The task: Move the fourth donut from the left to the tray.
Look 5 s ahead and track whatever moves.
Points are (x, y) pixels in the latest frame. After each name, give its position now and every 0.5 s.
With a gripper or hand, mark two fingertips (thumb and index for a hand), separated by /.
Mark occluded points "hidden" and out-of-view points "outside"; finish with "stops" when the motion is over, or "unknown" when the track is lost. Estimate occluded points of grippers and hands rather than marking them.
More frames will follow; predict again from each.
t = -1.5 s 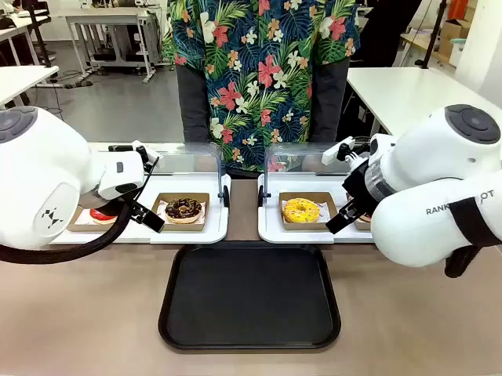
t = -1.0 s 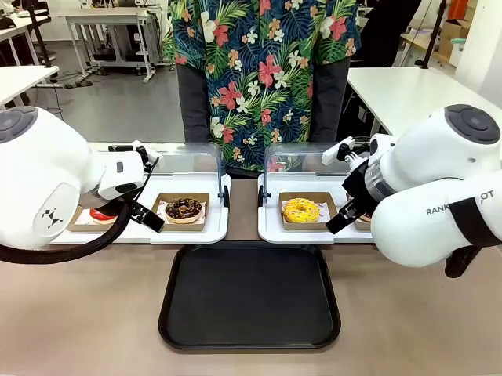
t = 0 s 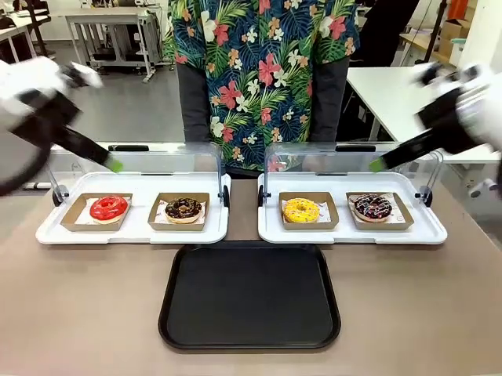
robot's left gripper: (131, 178)/(109, 166) (12, 152)/(16, 142) outside outside stops
robot's right gripper: (392, 161)/(366, 172) (486, 140)/(476, 148) outside outside stops

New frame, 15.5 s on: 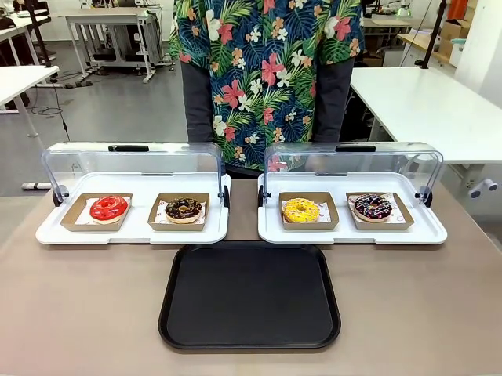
hand on the left: (215, 175)/(208, 186) (215, 177)/(208, 188) (215, 180)/(208, 191) (211, 181)/(204, 192) (202, 179)/(195, 190) (189, 177)/(181, 189) (199, 177)/(191, 189) (207, 179)/(200, 190) (212, 179)/(204, 190) stops
hand on the right: (307, 176)/(313, 187) (329, 153)/(335, 164) (390, 111)/(390, 130) (389, 124)/(390, 148) (387, 128)/(390, 150) stops
robot's right gripper: outside outside outside outside outside outside outside (461, 141)/(458, 163) (427, 180)/(430, 214) (423, 184)/(428, 217) (419, 190)/(425, 223)

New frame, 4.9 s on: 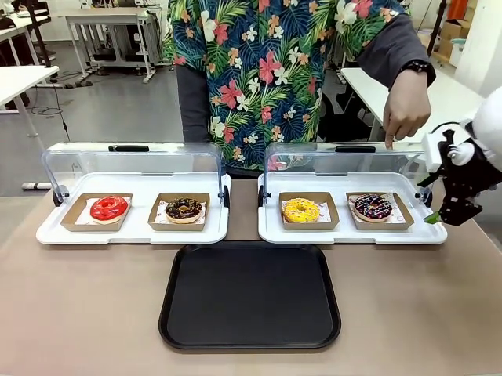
chocolate donut with white drizzle in a cardboard box: (377, 210) (377, 210) (377, 210) (377, 210) (377, 210) (377, 210) (377, 208) (376, 208) (376, 201) (369, 192) (339, 197)
hand on the right: (386, 129)/(389, 149) (386, 129)/(389, 149) (386, 129)/(389, 149) (385, 130)/(389, 149) (384, 130)/(389, 149) (384, 130)/(389, 149) (384, 130)/(390, 149) (343, 158)/(350, 173) (316, 177)/(322, 189) (309, 178)/(315, 189) (308, 177)/(314, 188)
robot's right gripper: (421, 188)/(427, 221) (412, 194)/(421, 226) (403, 197)/(411, 227) (396, 203)/(404, 232) (398, 206)/(406, 234) (399, 222)/(401, 228) (400, 226)/(401, 230) (401, 227)/(401, 228) (400, 226)/(401, 226) (398, 213)/(398, 214) (367, 222)/(367, 222)

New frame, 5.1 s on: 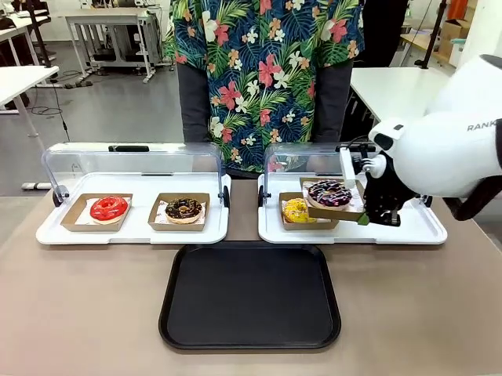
chocolate donut with white drizzle in a cardboard box: (333, 198) (335, 198) (292, 205) (269, 232) (246, 258) (233, 275) stops
robot's right gripper: (361, 223)/(361, 224) (361, 223)/(361, 224) (322, 229)/(322, 230) (279, 266)/(279, 267) (261, 292)/(261, 292) (260, 306)/(260, 306) (260, 300)/(261, 317) (261, 283)/(262, 321) (262, 269)/(261, 312) (270, 255)/(270, 300) (270, 258)/(270, 303)

